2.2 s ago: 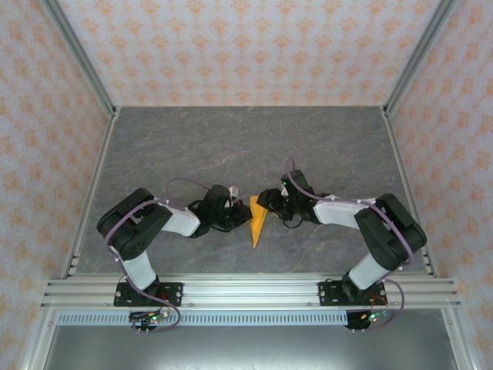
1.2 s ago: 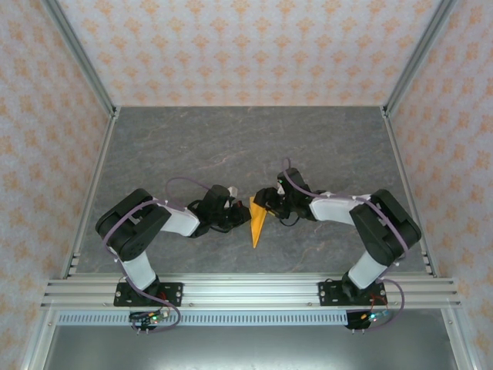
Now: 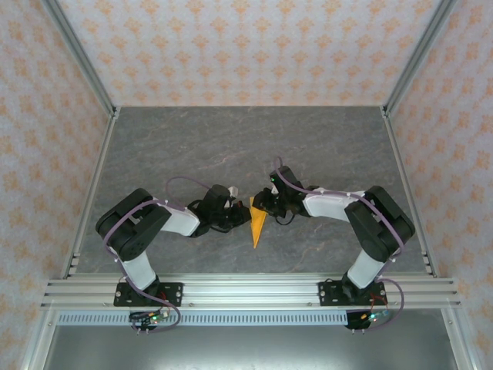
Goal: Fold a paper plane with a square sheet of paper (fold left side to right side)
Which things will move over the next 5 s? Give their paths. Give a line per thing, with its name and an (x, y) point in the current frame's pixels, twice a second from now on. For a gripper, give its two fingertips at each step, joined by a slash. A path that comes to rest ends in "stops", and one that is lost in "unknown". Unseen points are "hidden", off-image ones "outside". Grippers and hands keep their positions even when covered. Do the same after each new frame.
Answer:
robot's left gripper: (252, 217)/(252, 216) (252, 216)/(252, 216) (251, 216)/(251, 216) (246, 213)/(250, 211) (261, 224)/(264, 223) (258, 231)/(261, 230) stops
robot's right gripper: (255, 205)/(260, 208) (256, 206)/(261, 209) (259, 209)/(263, 211) (259, 209)/(263, 211) (259, 209)/(263, 211) (259, 209)/(263, 211) (261, 210)/(262, 210) (259, 218)/(259, 218) (257, 220)/(257, 220) (260, 217)/(260, 217) (268, 205)/(268, 205)

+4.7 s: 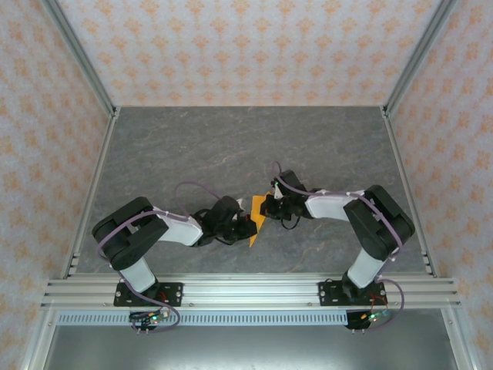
robot's left gripper: (257, 232)/(257, 232) (257, 231)/(257, 231) (257, 231)/(257, 231) (256, 232)/(256, 232) (253, 232)/(253, 232) (256, 238)/(256, 238) (254, 240)/(254, 240) (252, 241)/(252, 241) (248, 248)/(248, 248) (252, 232)/(252, 232) (260, 231)/(260, 231)
robot's right gripper: (262, 212)/(263, 212) (269, 203)/(269, 203) (282, 188)/(282, 188) (261, 201)/(261, 201) (261, 205)/(261, 205) stops

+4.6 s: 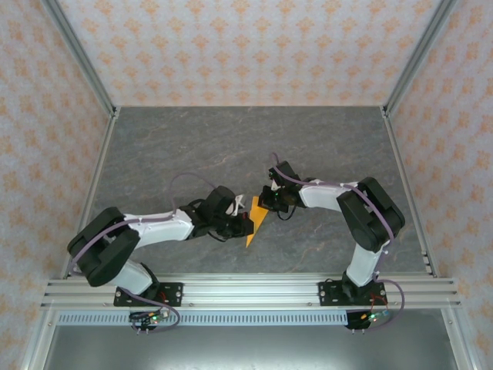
orange paper plane: (259, 213) (259, 213) (258, 213) (258, 214) (260, 211) (256, 210) (246, 208) (256, 219) (260, 223) stops
robot's left gripper: (255, 231)/(255, 231) (259, 232)/(259, 232) (252, 239)/(252, 239) (242, 248)/(242, 248) (210, 210)/(219, 209) (198, 208)/(209, 206) (194, 209)/(205, 207) (189, 208)/(200, 206) stops
robot's right gripper: (261, 205)/(261, 205) (261, 205)/(261, 205) (261, 205)/(261, 205) (261, 204)/(262, 204) (262, 189)/(278, 192) (255, 210)/(268, 212) (257, 203)/(257, 203) (269, 219)/(275, 220) (255, 221)/(272, 218) (254, 234)/(273, 230) (254, 235)/(268, 231)

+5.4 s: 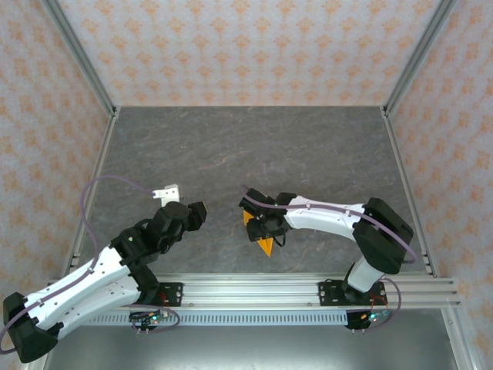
orange paper plane: (260, 224) (261, 224) (263, 222) (265, 220) (266, 219) (266, 219) (266, 171) (270, 171) stops
robot's left gripper: (186, 207)/(201, 204) (186, 207)/(201, 204) (186, 207)/(201, 204) (186, 207)/(201, 204) (186, 207)/(201, 204) (186, 207)/(201, 204) (185, 208)/(207, 205) (185, 208)/(210, 206) (181, 206)/(207, 204) (150, 191)/(178, 181) (131, 189)/(160, 182)
robot's right gripper: (255, 234)/(269, 230) (258, 233)/(269, 230) (261, 235)/(270, 232) (266, 230)/(275, 228) (266, 229)/(274, 228) (269, 230)/(273, 229) (268, 183)/(268, 183) (270, 181)/(271, 181) (268, 181)/(276, 181) (290, 163)/(317, 163) (343, 181)/(370, 190)

